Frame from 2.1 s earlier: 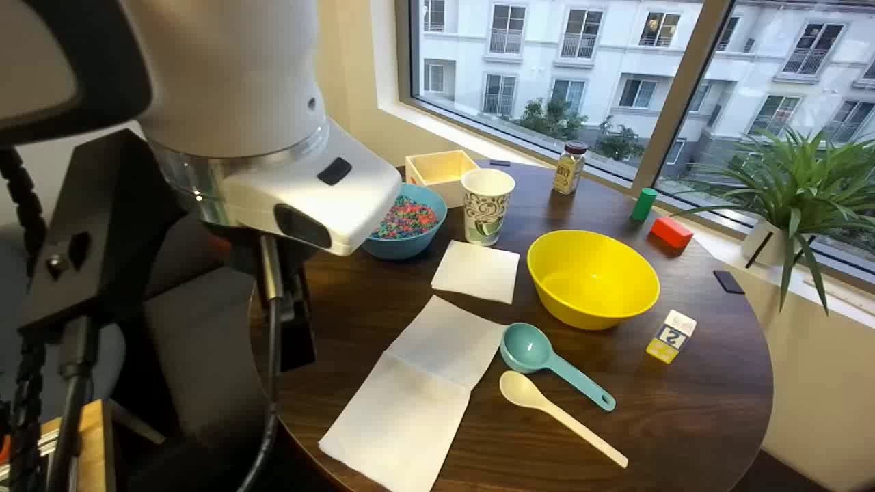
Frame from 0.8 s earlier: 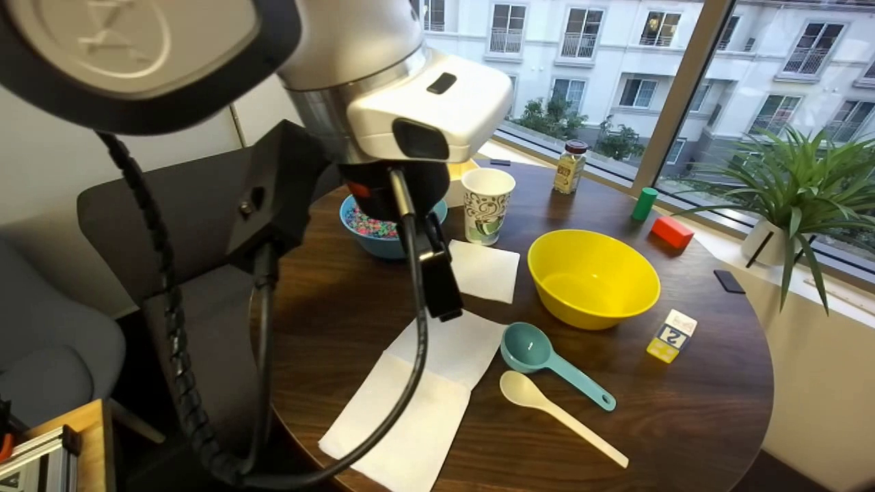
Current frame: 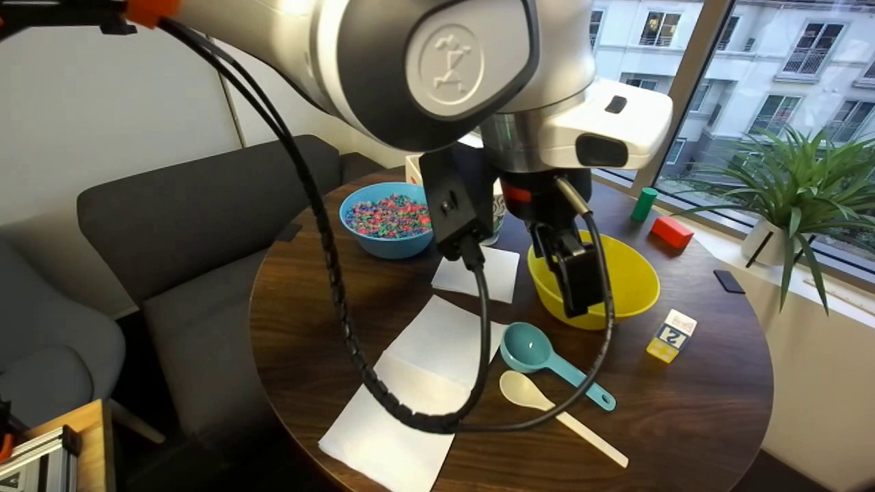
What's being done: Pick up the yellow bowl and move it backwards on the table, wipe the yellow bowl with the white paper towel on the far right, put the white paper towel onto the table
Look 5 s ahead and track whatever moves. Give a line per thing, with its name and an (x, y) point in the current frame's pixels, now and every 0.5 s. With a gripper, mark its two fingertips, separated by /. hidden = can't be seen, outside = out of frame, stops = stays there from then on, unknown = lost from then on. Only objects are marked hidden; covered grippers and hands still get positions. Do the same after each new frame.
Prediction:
yellow bowl: (592, 279) (592, 279) (592, 279) (591, 277) (586, 266) (579, 255) (572, 243) (539, 231) (480, 236) hidden hidden
gripper: (576, 311)/(544, 257) (608, 335)/(580, 276) (598, 341)/(580, 282) (594, 328)/(585, 292) (595, 310)/(593, 304) (601, 296)/(600, 292) (600, 283)/(598, 279) (562, 265)/(561, 261) (490, 279)/(489, 275) (436, 305)/(436, 301) (369, 339)/(369, 334)

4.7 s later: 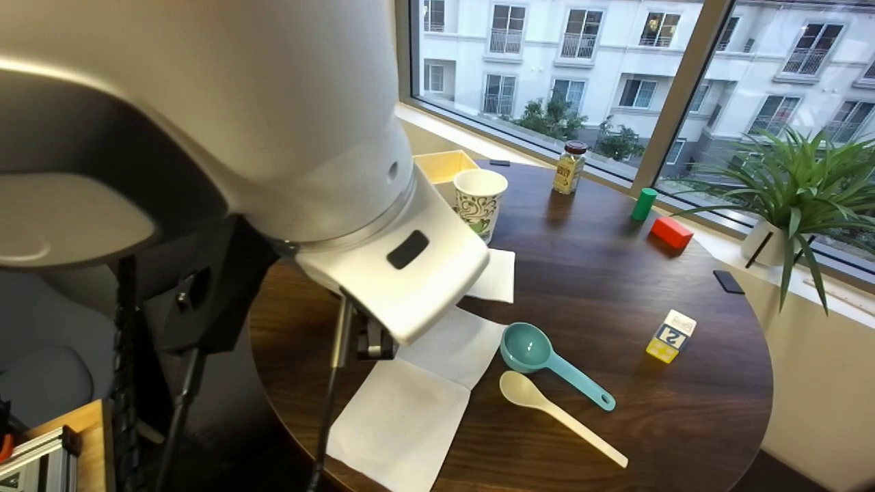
large white paper towel: (416, 392) (416, 392) (416, 392) (416, 392) (416, 392) (416, 392) (416, 392) (416, 392) (421, 387) (423, 366) (429, 339)
gripper: (400, 319)/(400, 314) (343, 353)/(343, 348) (327, 359)/(327, 354) (323, 390)/(329, 344) (339, 415)/(353, 326) (385, 433)/(403, 339) (427, 445)/(438, 359) (434, 436)/(442, 363) (445, 406)/(447, 377) (448, 371)/(448, 370) (465, 336)/(465, 335)

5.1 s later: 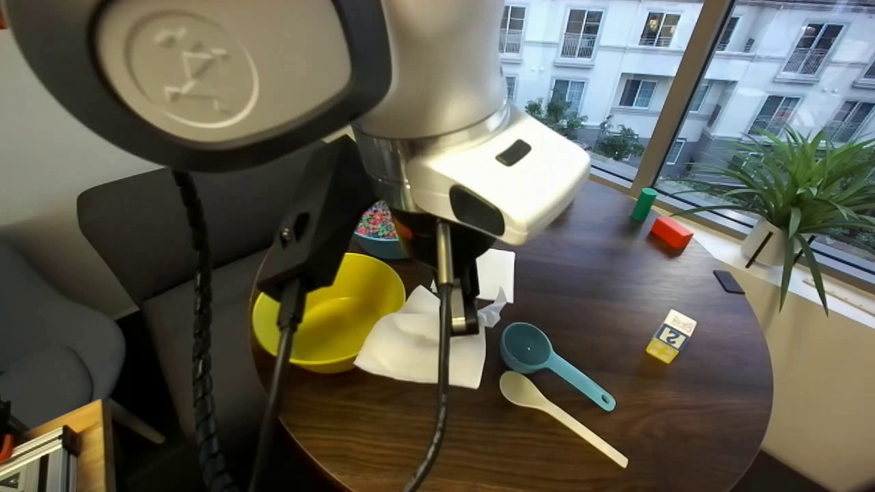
large white paper towel: (429, 335) (381, 303) (327, 312) (313, 322) (295, 320) (311, 319) (328, 319) (302, 311) (331, 290) (330, 311) (299, 312)
gripper: (466, 328)/(466, 327) (422, 286)/(422, 285) (364, 300)/(364, 299) (352, 319)/(351, 318) (328, 324)/(328, 323) (365, 295)/(365, 294) (380, 311)/(380, 310) (329, 328)/(329, 327) (356, 291)/(355, 291) (365, 307)/(365, 307) (321, 324)/(321, 324)

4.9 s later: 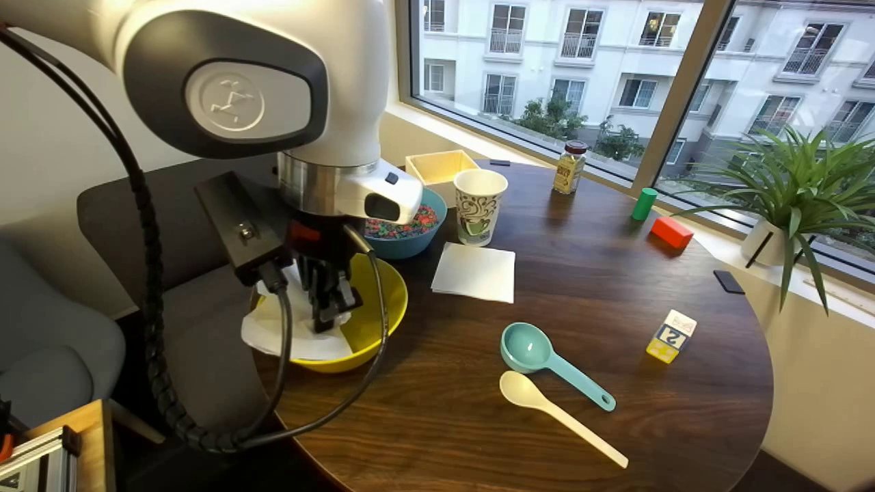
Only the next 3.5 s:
large white paper towel: (294, 316) (331, 290) (339, 313) (322, 297) (370, 284) (434, 300) (457, 334) (451, 360)
gripper: (325, 328)/(325, 327) (359, 287)/(359, 287) (367, 306)/(367, 306) (350, 296)/(349, 295) (414, 254)/(413, 253) (500, 270)/(499, 269) (488, 310)/(484, 300) (477, 321)/(458, 276)

